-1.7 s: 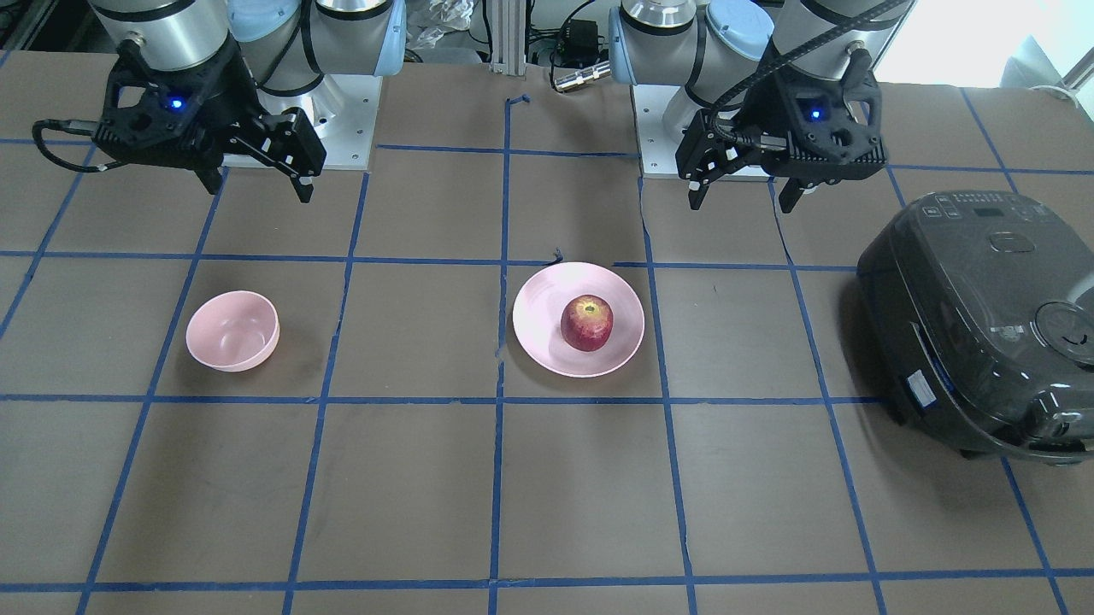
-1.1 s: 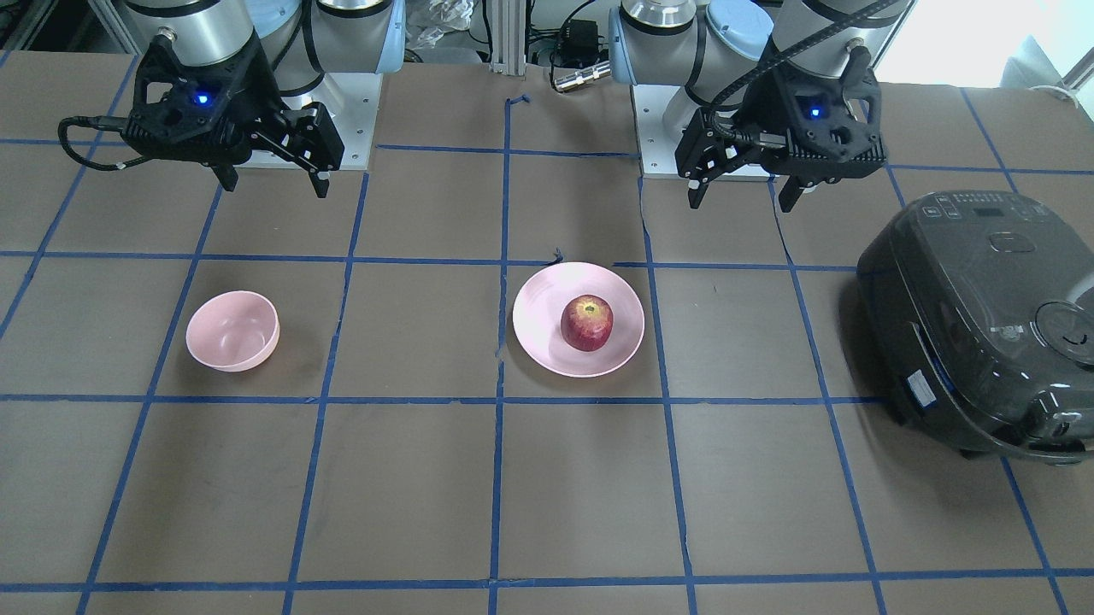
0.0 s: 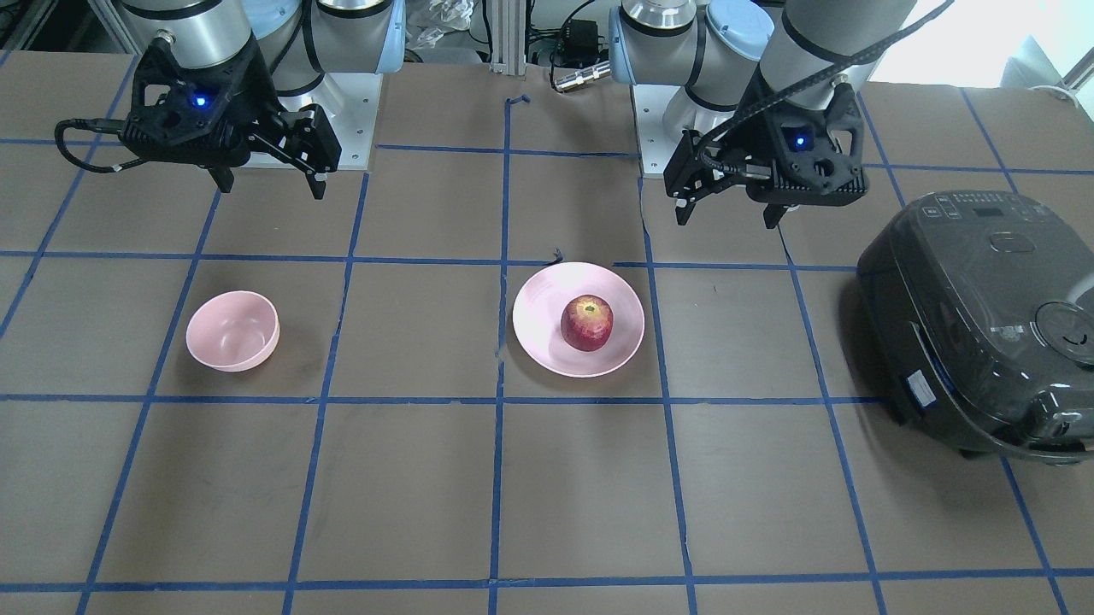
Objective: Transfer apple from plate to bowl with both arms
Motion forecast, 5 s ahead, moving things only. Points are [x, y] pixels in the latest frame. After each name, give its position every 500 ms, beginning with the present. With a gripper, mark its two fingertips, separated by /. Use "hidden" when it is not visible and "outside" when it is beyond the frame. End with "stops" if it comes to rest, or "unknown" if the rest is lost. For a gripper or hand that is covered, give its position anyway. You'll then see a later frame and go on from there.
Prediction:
red apple: [586, 321] [586, 321] [586, 321] [586, 321] [586, 321] [586, 323] [581, 322] [557, 307] [533, 292] [517, 281] [511, 277]
small pink bowl: [232, 330] [232, 330] [232, 330] [232, 330] [232, 330] [232, 330] [232, 330] [232, 330] [232, 330] [240, 329] [258, 329]
robot's left gripper: [763, 220]/[684, 218] [667, 274]/[595, 274] [634, 297]/[571, 299] [621, 309]/[563, 312] [617, 316]/[561, 318] [610, 324]/[564, 325] [610, 333]/[561, 334] [606, 335]/[553, 338] [569, 289]/[509, 290] [548, 273]/[486, 272] [537, 265]/[476, 265]
robot's right gripper: [317, 193]/[233, 187] [310, 193]/[226, 186] [308, 198]/[223, 190] [302, 206]/[216, 199] [295, 211]/[208, 203] [207, 246]/[118, 241] [146, 279]/[68, 287] [197, 301]/[131, 315] [216, 325]/[157, 337] [220, 334]/[183, 340] [199, 332]/[196, 332]

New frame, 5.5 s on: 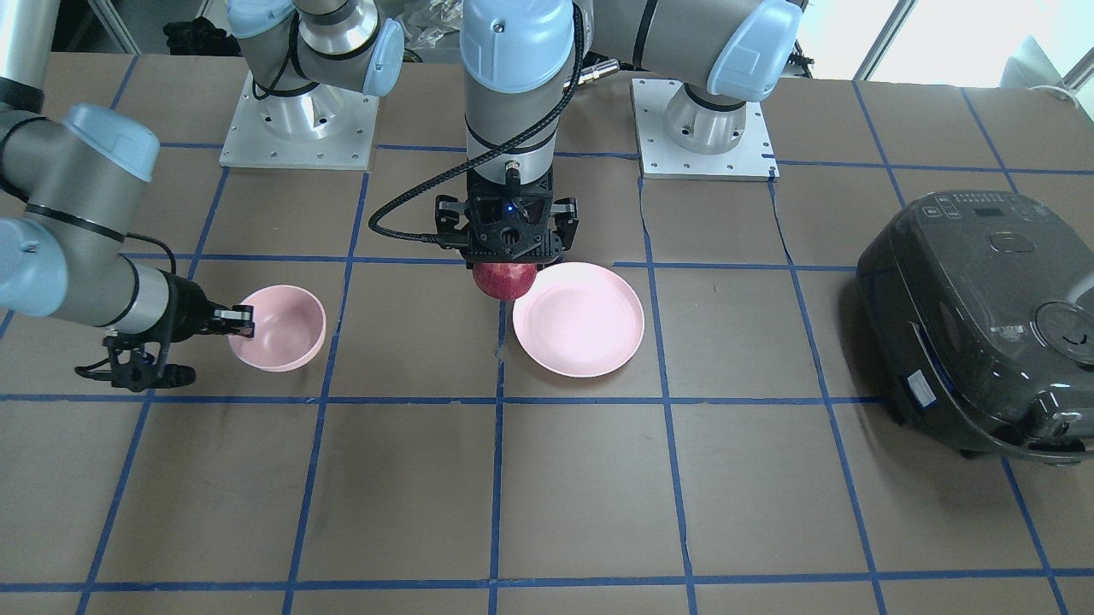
red apple: [504, 272] [504, 270] [497, 271] [489, 273] [460, 295] [431, 318] [417, 331] stops
small pink bowl: [277, 328] [390, 323] [407, 325] [413, 328] stops
robot's left gripper: [538, 262]/[477, 263] [538, 260]/[477, 260] [537, 260]/[476, 260] [515, 266]/[456, 267] [473, 295]/[418, 299] [441, 314]/[389, 320] [443, 317]/[389, 323] [453, 300]/[388, 302] [496, 234]/[422, 228] [542, 178]/[464, 170] [687, 187]/[604, 183]
robot's right gripper: [271, 329]/[268, 329] [369, 324]/[366, 324] [389, 325]/[377, 325] [369, 326]/[317, 326] [255, 312]/[187, 312] [211, 262]/[131, 263] [206, 252]/[119, 252] [245, 247]/[161, 236] [262, 233]/[177, 225] [284, 225]/[198, 218] [284, 221]/[198, 214]

